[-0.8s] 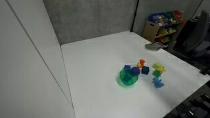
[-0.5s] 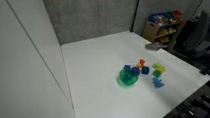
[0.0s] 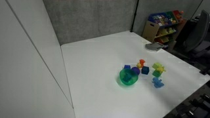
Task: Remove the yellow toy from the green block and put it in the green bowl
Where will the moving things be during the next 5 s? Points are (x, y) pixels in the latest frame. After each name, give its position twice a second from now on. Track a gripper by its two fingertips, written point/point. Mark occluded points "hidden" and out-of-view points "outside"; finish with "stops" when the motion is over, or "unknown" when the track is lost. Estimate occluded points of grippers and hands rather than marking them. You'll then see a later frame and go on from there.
yellow star-shaped toy: (161, 69) (161, 69) (161, 69) (161, 69) (161, 69) (161, 69) (161, 69) (161, 69) (161, 69) (161, 69) (158, 63)
gripper: outside outside/(202, 13) (191, 28)/(181, 29) (181, 41)/(172, 44) (178, 52)/(169, 55) (178, 62)/(169, 64) (173, 66)/(165, 68) (168, 66)/(159, 69) (166, 68)/(159, 70) (164, 69)/(160, 70) (162, 63)/(158, 64)

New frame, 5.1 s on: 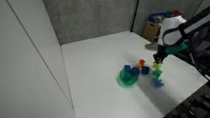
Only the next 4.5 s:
yellow star-shaped toy: (158, 62) (151, 65) (145, 69) (136, 74) (127, 80) stops
gripper: (161, 62)/(158, 63) (153, 57)/(149, 59) (146, 64)/(143, 66) (143, 70)/(139, 73) (145, 66)/(138, 72) (154, 55)/(145, 59) (168, 44)/(158, 47) (183, 34)/(174, 37) (196, 23)/(186, 26) (203, 17)/(193, 18)

